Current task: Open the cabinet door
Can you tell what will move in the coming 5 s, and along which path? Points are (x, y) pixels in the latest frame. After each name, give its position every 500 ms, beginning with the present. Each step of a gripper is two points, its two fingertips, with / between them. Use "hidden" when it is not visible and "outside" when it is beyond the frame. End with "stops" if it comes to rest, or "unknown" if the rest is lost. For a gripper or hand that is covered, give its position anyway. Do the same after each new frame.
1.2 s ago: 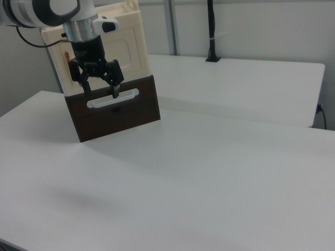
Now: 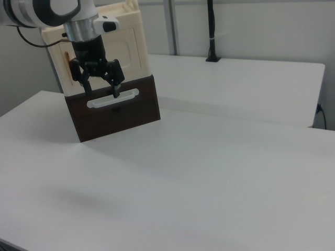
gripper: (117, 97)/(91, 95) (118, 95)/(93, 93) (118, 95)/(93, 93) (120, 91)/(94, 91) (114, 76)/(101, 77) (94, 64)/(83, 65) (81, 59)/(70, 61) (75, 55)/(65, 57) (69, 56)/(65, 57) (70, 58)/(65, 58) (79, 66)/(74, 66)

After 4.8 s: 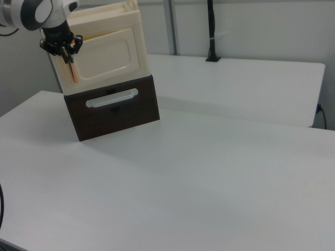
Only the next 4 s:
cream cabinet door with orange handle: (102, 58) (107, 60) (113, 63) (116, 64) (120, 64) (130, 65) (139, 63) (146, 61) (154, 58)
gripper: (73, 62)/(69, 62) (99, 67)/(83, 67) (149, 64)/(121, 61) (128, 53)/(102, 50) (117, 53)/(92, 49) (129, 62)/(106, 58) (159, 68)/(136, 64) (150, 66)/(126, 61) (109, 83)/(87, 80)

